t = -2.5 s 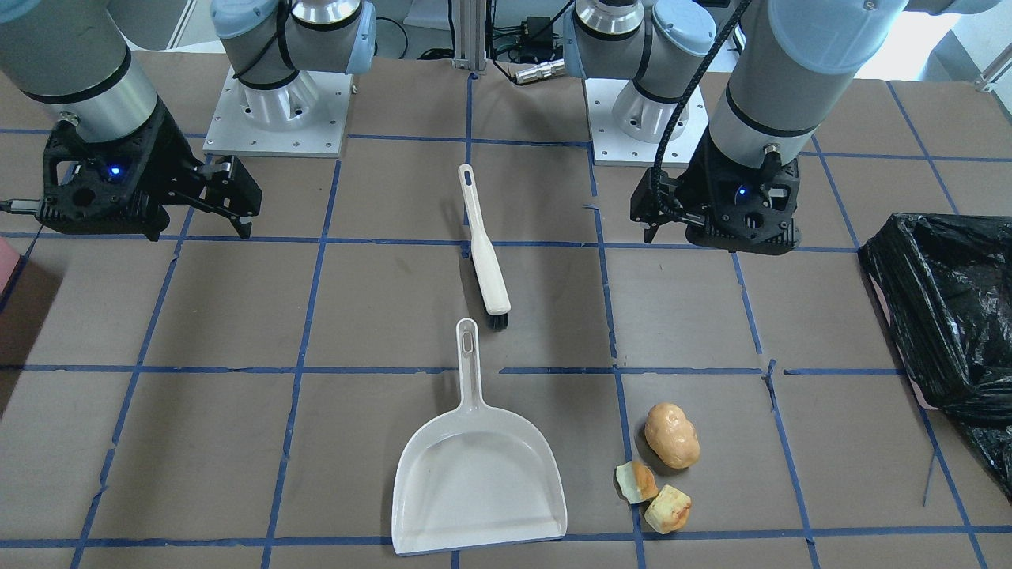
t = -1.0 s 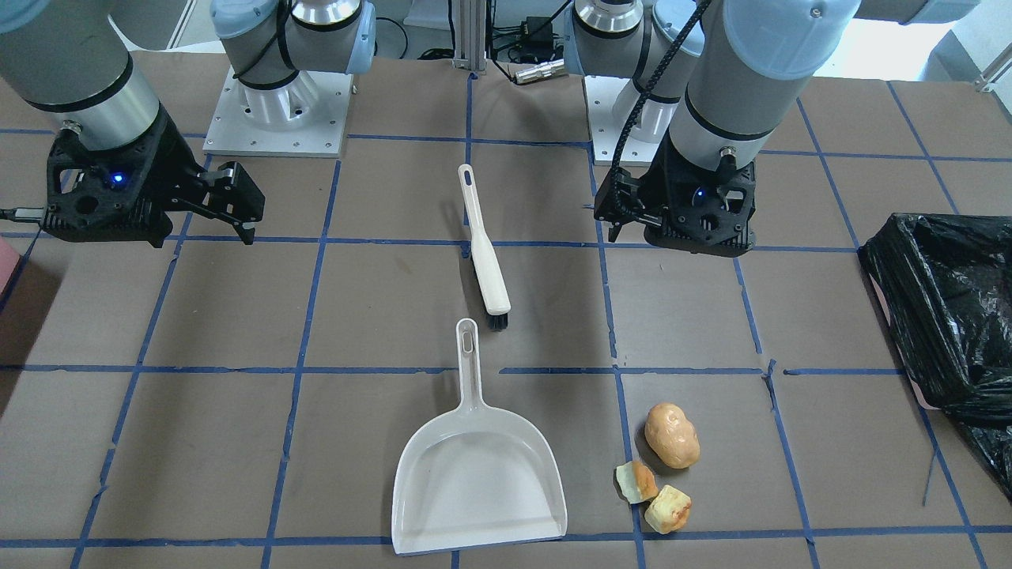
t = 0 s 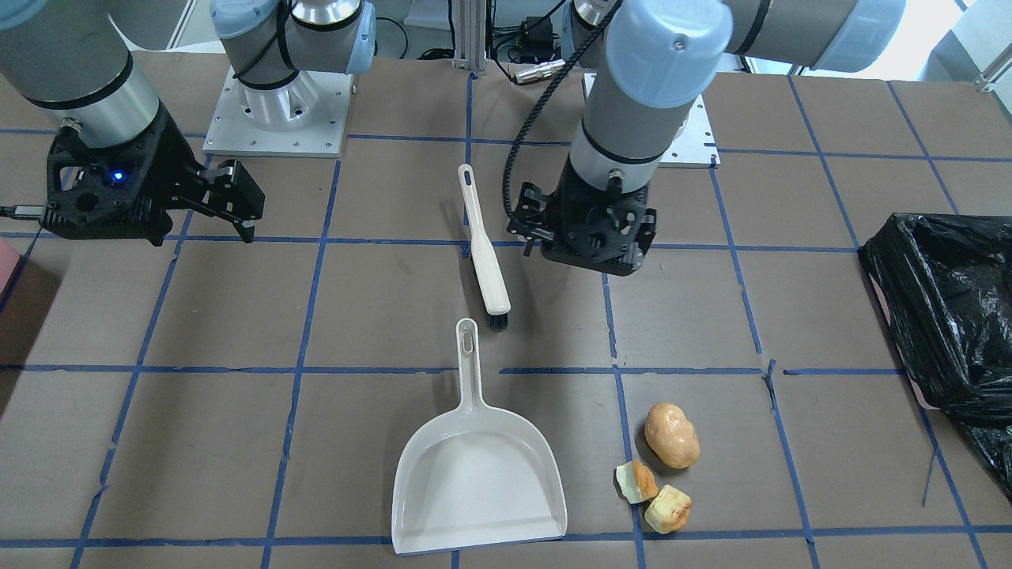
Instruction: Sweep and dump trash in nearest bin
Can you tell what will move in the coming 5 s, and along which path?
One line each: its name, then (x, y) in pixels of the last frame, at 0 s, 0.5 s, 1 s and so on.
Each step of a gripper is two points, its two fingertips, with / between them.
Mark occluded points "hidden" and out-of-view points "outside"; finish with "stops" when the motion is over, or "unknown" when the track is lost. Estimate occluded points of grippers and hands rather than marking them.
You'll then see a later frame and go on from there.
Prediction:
white dustpan: (478, 466) (478, 466) (478, 466) (478, 466) (471, 465) (463, 463) (454, 462) (461, 460) (487, 456) (546, 450) (606, 443)
robot's left gripper: (605, 265)/(534, 250) (530, 315)/(466, 298) (504, 347)/(443, 337) (491, 354)/(435, 347) (477, 352)/(456, 349) (479, 351)/(457, 348) (487, 348)/(465, 344) (493, 350)/(471, 345) (513, 348)/(490, 342) (552, 335)/(528, 329) (644, 322)/(618, 316)

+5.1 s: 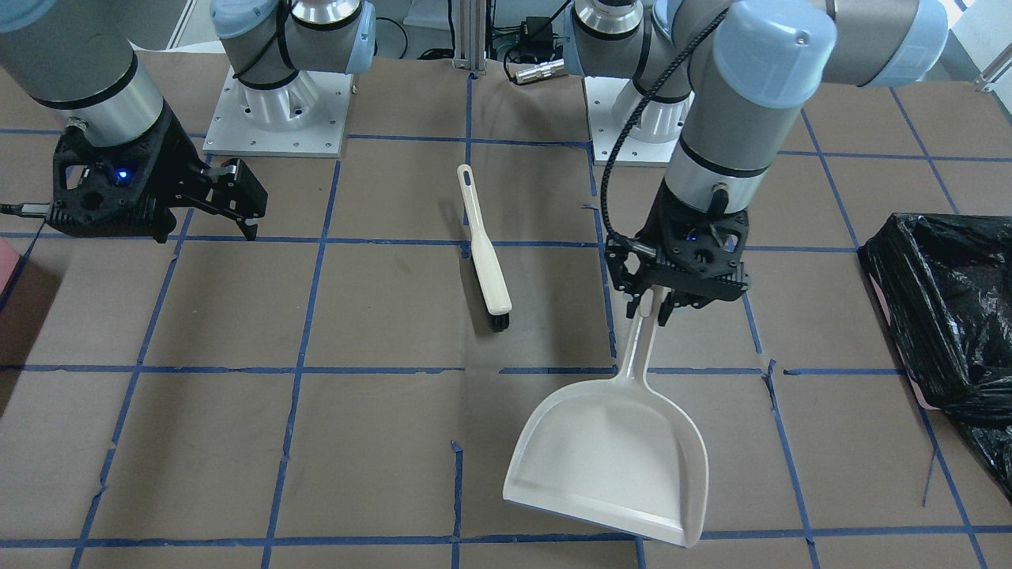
white dustpan: (612, 443) (690, 428) (768, 413) (791, 399) (768, 385) (764, 409) (759, 418) (754, 422) (749, 426) stops
white hand brush with black bristles: (485, 253) (486, 253) (487, 253) (488, 253) (490, 254) (490, 254) (491, 255) (491, 255) (492, 256) (482, 272) (469, 292)
robot's left gripper: (656, 321)/(629, 314) (777, 315)/(750, 306) (892, 315)/(867, 302) (884, 314)/(866, 298) (872, 323)/(857, 305) (873, 356)/(858, 338) (862, 372)/(848, 353) (857, 381)/(844, 362) (853, 382)/(840, 363) stops
robot's right gripper: (250, 236)/(167, 238) (249, 236)/(167, 237) (252, 235)/(171, 237) (358, 226)/(290, 232) (467, 174)/(412, 193) (480, 181)/(435, 199) (483, 187)/(440, 205) (488, 186)/(448, 204) (484, 195)/(457, 208) (477, 204)/(464, 210) (455, 225)/(440, 229)

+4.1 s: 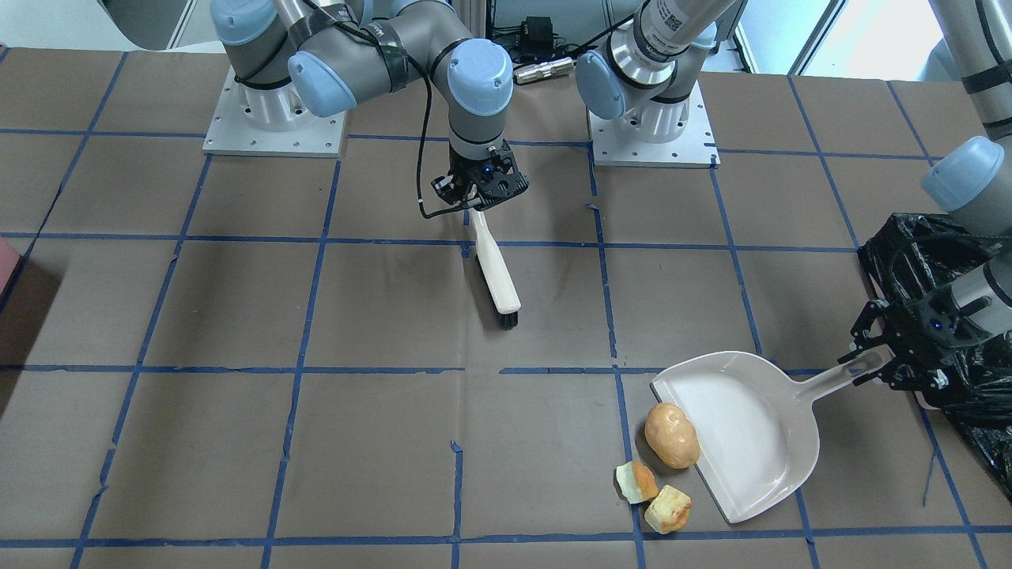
white hand brush with black bristles: (492, 256) (479, 276) (465, 298) (430, 342) (469, 379) (534, 412) (560, 420) (587, 429) (620, 427) (665, 403) (709, 380)
brown oval bread roll: (672, 435) (672, 435) (672, 435) (667, 435) (666, 435) (667, 435) (669, 435) (671, 435) (681, 431) (706, 420) (731, 410)
pale bread piece with orange crust: (636, 482) (636, 482) (636, 482) (636, 482) (636, 482) (636, 482) (637, 482) (638, 482) (650, 477) (684, 463) (717, 449)
yellow bread chunk: (669, 509) (669, 509) (669, 509) (669, 509) (669, 509) (669, 509) (669, 509) (669, 509) (674, 508) (690, 505) (706, 503)
robot's right gripper: (481, 198)/(460, 207) (476, 206)/(463, 212) (450, 231)/(434, 234) (442, 266)/(425, 264) (509, 307)/(492, 301) (547, 326)/(531, 322) (558, 329)/(542, 329) (572, 345)/(556, 346) (603, 358)/(587, 360) (642, 341)/(627, 346) (674, 311)/(662, 317)

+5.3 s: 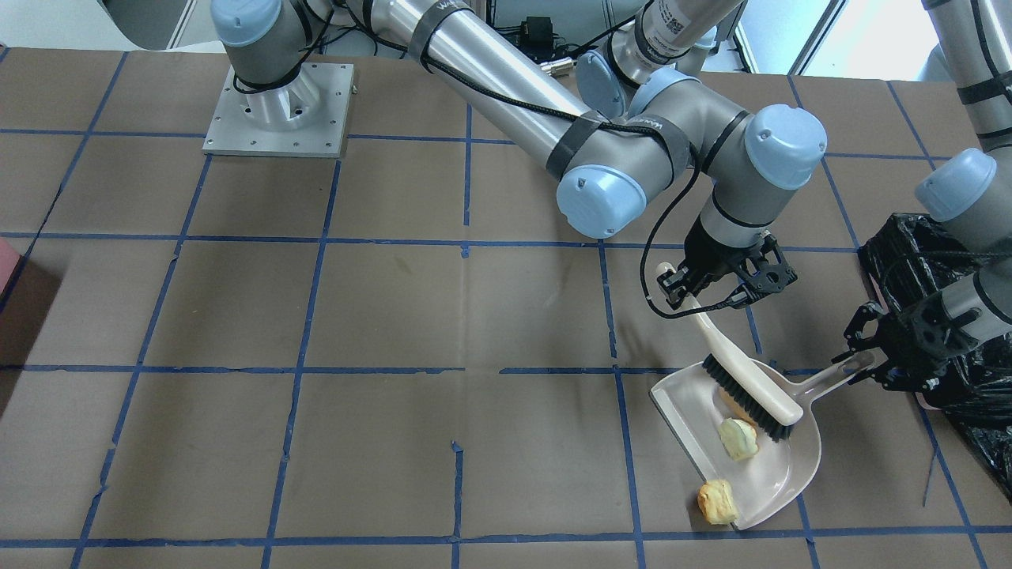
white dustpan: (748, 431) (751, 431) (750, 431) (749, 432) (749, 433) (744, 435) (739, 438) (811, 416) (883, 390) (928, 323) (973, 256)
white hand brush with black bristles: (738, 365) (662, 445) (668, 493) (700, 465) (736, 420) (717, 406) (691, 395) (583, 348) (482, 305) stops
brown oval bread roll: (748, 403) (755, 397) (755, 397) (754, 397) (754, 397) (747, 398) (739, 400) (803, 376) (868, 349) (923, 286) (978, 223)
pale bread piece with orange crust: (738, 439) (741, 438) (740, 438) (744, 443) (749, 450) (748, 454) (746, 458) (822, 433) (892, 409) hidden hidden
yellow bread chunk: (716, 501) (719, 501) (718, 501) (729, 488) (742, 473) (743, 478) (743, 485) (829, 462) (908, 441) hidden hidden
robot's left gripper: (846, 380)/(833, 362) (851, 380)/(838, 362) (850, 380)/(837, 362) (848, 379)/(834, 362) (847, 379)/(834, 361) (846, 379)/(833, 361) (836, 383)/(822, 365) (869, 368)/(853, 351) (956, 306)/(936, 291) outside/(994, 208) outside
robot's right gripper: (682, 301)/(669, 308) (625, 356)/(608, 362) (619, 420)/(603, 427) (647, 398)/(633, 407) (673, 359)/(660, 369) (693, 335)/(680, 345) (639, 320)/(624, 329) (529, 268)/(511, 271) (473, 223)/(457, 224) (484, 213)/(468, 214) (482, 213)/(467, 213)

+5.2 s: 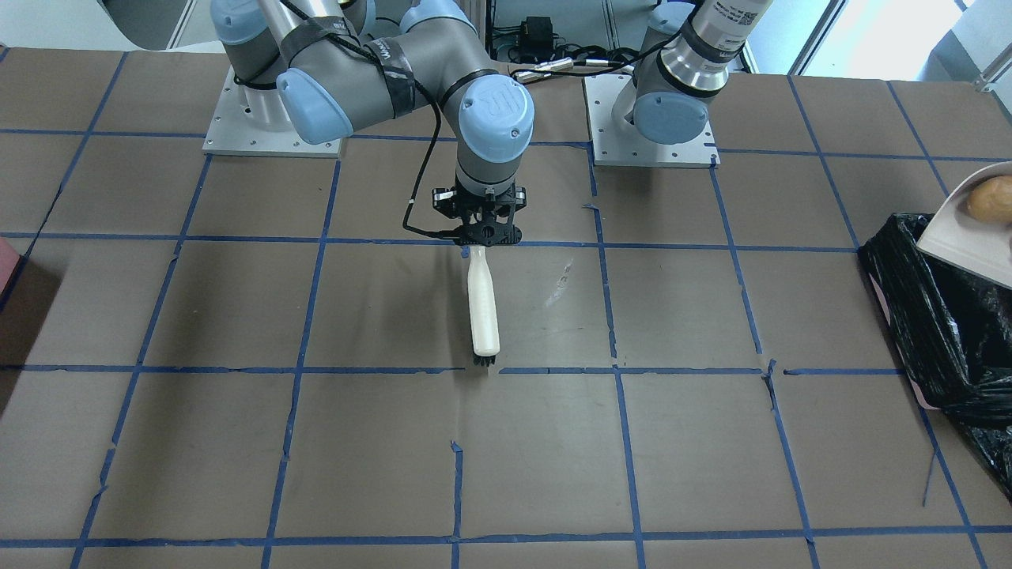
white dustpan: (990, 231) (996, 211) (1000, 203) (1004, 196) (1006, 201) (972, 242) (878, 326) (783, 411) (701, 458) (626, 482) (550, 506)
brown oval bread roll: (999, 199) (969, 227) (981, 278) (997, 331) (1006, 360) stops
robot's left gripper: outside outside outside outside outside outside outside (914, 303)/(888, 288) (749, 359)/(724, 345) (652, 392)/(628, 381) (603, 397)/(579, 389)
robot's right gripper: (483, 222)/(467, 222) (487, 233)/(472, 234) (485, 238)/(469, 238) (481, 243)/(460, 243) (488, 248)/(434, 248) (434, 251)/(369, 255) (311, 209)/(232, 218) (264, 194)/(179, 199) (266, 189)/(181, 194) stops

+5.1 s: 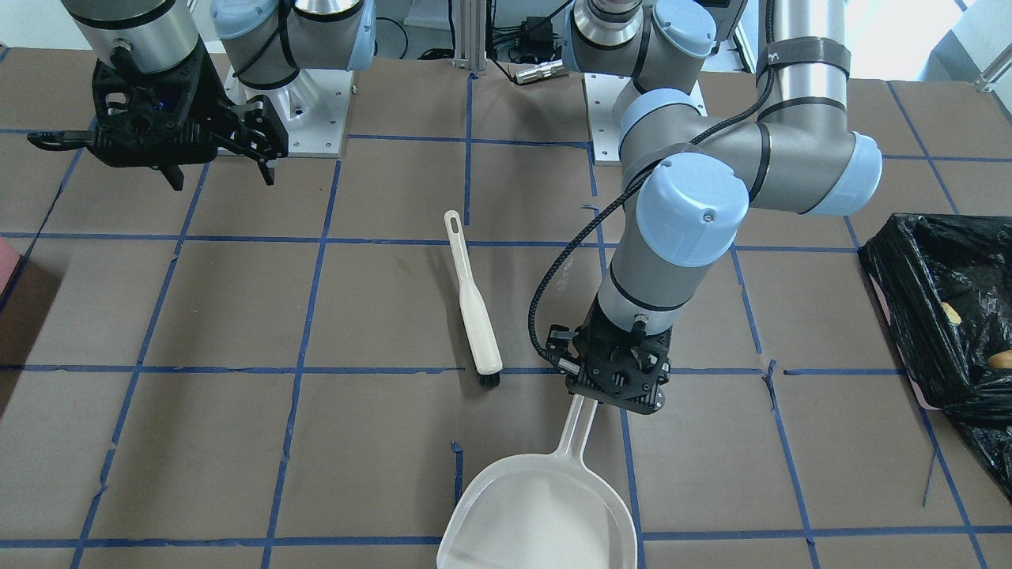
white dustpan: (542, 509) (509, 497) (492, 492) (476, 488) (467, 487) (462, 487) stops
robot's left gripper: (599, 396)/(574, 389) (548, 381)/(524, 377) (528, 376)/(504, 373) (511, 371)/(488, 368) (489, 373)/(465, 370) (514, 355)/(453, 347) (592, 309)/(521, 300) (675, 239)/(596, 234) (738, 207)/(658, 208) stops

